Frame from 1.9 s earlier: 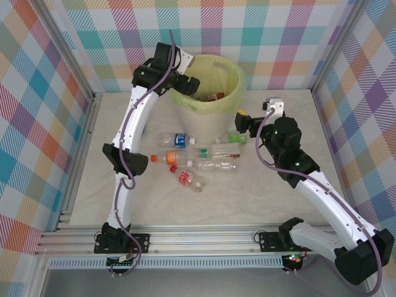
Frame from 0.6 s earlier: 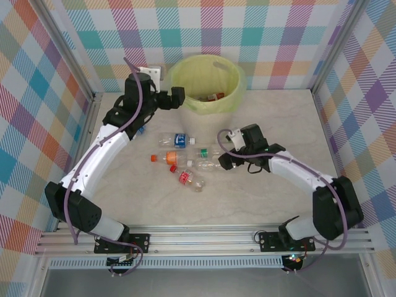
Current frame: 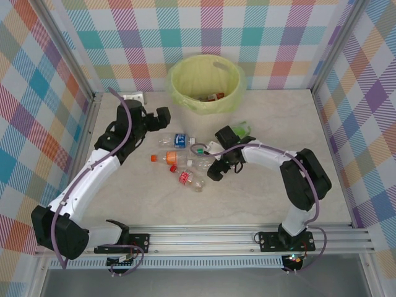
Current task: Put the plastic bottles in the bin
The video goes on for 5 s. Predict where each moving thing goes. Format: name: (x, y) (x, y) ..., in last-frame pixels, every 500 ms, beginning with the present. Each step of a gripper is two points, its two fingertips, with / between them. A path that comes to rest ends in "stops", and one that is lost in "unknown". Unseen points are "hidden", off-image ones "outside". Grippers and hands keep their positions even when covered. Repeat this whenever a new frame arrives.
clear unlabelled bottle with white cap: (213, 165) (213, 165) (213, 164) (212, 155) (208, 131) (206, 99) (204, 89) (203, 79) (209, 80) (217, 80) (207, 95)
robot's left gripper: (141, 114)/(164, 110) (129, 128)/(151, 120) (128, 129)/(149, 120) (126, 129)/(145, 118) (124, 133)/(143, 121) (120, 136)/(139, 124) (117, 138)/(135, 125) (117, 138)/(135, 126) (116, 130)/(133, 118) (124, 121)/(142, 114) (131, 125)/(149, 121)
robot's right gripper: (212, 174)/(223, 159) (216, 178)/(223, 164) (220, 178)/(225, 168) (216, 168)/(220, 158) (208, 151)/(213, 140) (203, 97)/(212, 88) (204, 75)/(215, 70) (198, 79)/(212, 76) (188, 86)/(204, 82) (202, 93)/(221, 84) (216, 109)/(236, 101)

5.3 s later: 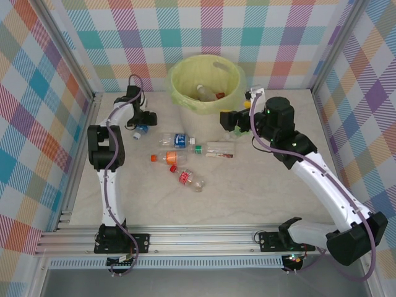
water bottle with light blue label: (143, 124) (144, 124) (144, 121) (146, 104) (156, 83) (180, 70) (191, 62) (199, 94) stops
robot's left gripper: (137, 124)/(152, 123) (141, 125)/(152, 125) (138, 121)/(150, 120) (140, 102)/(153, 99) (154, 80)/(168, 79) (180, 69)/(193, 71) (182, 59)/(199, 61) (181, 73)/(202, 76) (169, 75)/(191, 81) (155, 87)/(179, 89) (141, 113)/(165, 110)
robot's right gripper: (222, 111)/(243, 104) (225, 116)/(247, 110) (224, 116)/(246, 111) (221, 117)/(242, 112) (221, 116)/(242, 112) (221, 116)/(242, 112) (223, 118)/(244, 114) (227, 118)/(249, 116) (244, 117)/(264, 125) (247, 123)/(264, 135) (245, 115)/(259, 130)

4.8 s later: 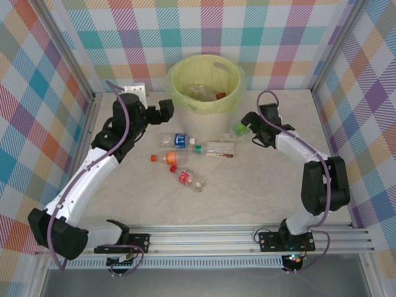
bottle with lime green label: (239, 129) (239, 128) (239, 130) (242, 133) (248, 134) (252, 119) (240, 88) (225, 74) (222, 66) (221, 61) (219, 68)
robot's left gripper: (145, 103)/(169, 102) (137, 120)/(160, 115) (132, 125)/(154, 119) (131, 129)/(153, 122) (134, 132)/(155, 125) (136, 137)/(156, 128) (137, 139)/(156, 130) (137, 140)/(156, 130) (137, 141)/(156, 131) (136, 143)/(156, 133) (138, 148)/(155, 135)
robot's right gripper: (247, 121)/(262, 135) (242, 110)/(255, 125) (240, 116)/(252, 130) (240, 123)/(248, 129) (249, 129)/(257, 135) (254, 104)/(262, 109) (242, 73)/(249, 76) (222, 60)/(229, 62) (220, 54)/(227, 56) (219, 45)/(227, 47) (211, 66)/(224, 66)

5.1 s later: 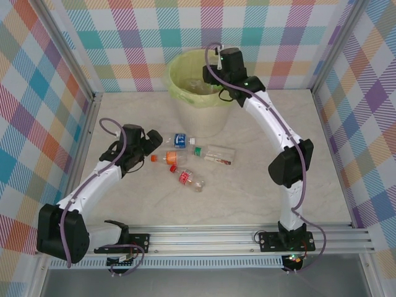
bottle with lime green label: (218, 70) (212, 82) (210, 83) (210, 83) (210, 83) (210, 83) (210, 83) (210, 83) (210, 83) (211, 83) (214, 82)
bottle with orange label and cap: (170, 158) (170, 158) (170, 158) (171, 157) (168, 151) (164, 130) (160, 86) (173, 65) (182, 78) (193, 87) (204, 89)
robot's left gripper: (140, 152)/(156, 138) (146, 165)/(158, 148) (159, 165)/(167, 151) (164, 163)/(168, 153) (159, 155)/(166, 147) (148, 132)/(156, 125) (145, 92)/(154, 87) (158, 56)/(168, 53) (160, 61)/(177, 58) (156, 66)/(180, 62) (152, 74)/(175, 68)
robot's right gripper: (209, 70)/(223, 69) (208, 82)/(228, 79) (216, 97)/(239, 94) (220, 108)/(243, 106) (222, 116)/(244, 114) (222, 123)/(244, 121) (222, 129)/(244, 124) (220, 131)/(241, 125) (220, 144)/(239, 134) (218, 155)/(234, 143) (218, 163)/(231, 149)

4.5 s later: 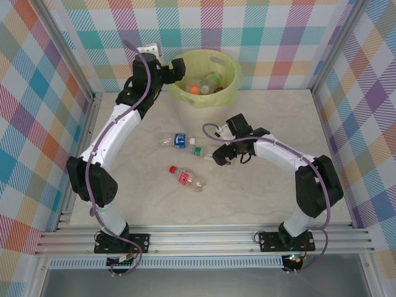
bottle with orange label and cap: (194, 87) (204, 89) stops
square clear bottle with green neck band: (213, 154) (213, 154) (213, 154) (211, 151) (207, 145) (205, 120) (212, 79) (214, 54) (213, 71) (205, 75) (205, 74)
robot's left gripper: (156, 66)/(179, 62) (151, 79)/(173, 73) (142, 101)/(163, 92) (135, 121)/(154, 110) (131, 129)/(150, 118) (128, 133)/(146, 120) (124, 136)/(141, 122) (127, 145)/(143, 130) (134, 152)/(149, 137) (142, 158)/(154, 141) (150, 159)/(161, 142)
robot's right gripper: (218, 157)/(234, 145) (217, 164)/(230, 149) (215, 166)/(224, 153) (214, 165)/(220, 156) (211, 158)/(216, 147) (199, 127)/(207, 116) (200, 81)/(211, 70) (209, 64)/(220, 55) (206, 68)/(225, 54) (211, 82)/(233, 68) (221, 116)/(242, 108)

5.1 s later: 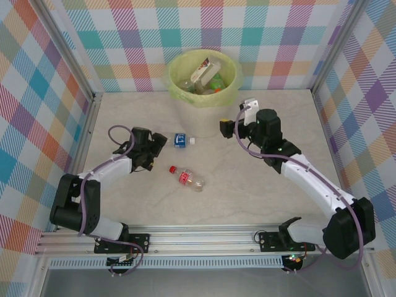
Pepsi bottle with dark blue label: (176, 140) (176, 140) (176, 142) (174, 143) (170, 142) (165, 115) (160, 89) (161, 68) (176, 61) (184, 72) (184, 72)
robot's left gripper: (154, 160)/(164, 142) (165, 155)/(172, 136) (163, 150)/(170, 131) (163, 144)/(168, 134) (160, 141)/(167, 132) (155, 126)/(163, 119) (146, 93)/(155, 86) (149, 58)/(158, 51) (164, 52)/(184, 42) (167, 56)/(189, 49) (162, 79)/(184, 72)
robot's right gripper: (223, 120)/(245, 113) (229, 120)/(251, 115) (229, 120)/(252, 116) (230, 122)/(252, 118) (230, 122)/(252, 118) (229, 122)/(252, 118) (228, 121)/(250, 117) (228, 121)/(250, 118) (229, 120)/(252, 117) (211, 143)/(228, 133) (186, 182)/(195, 165)

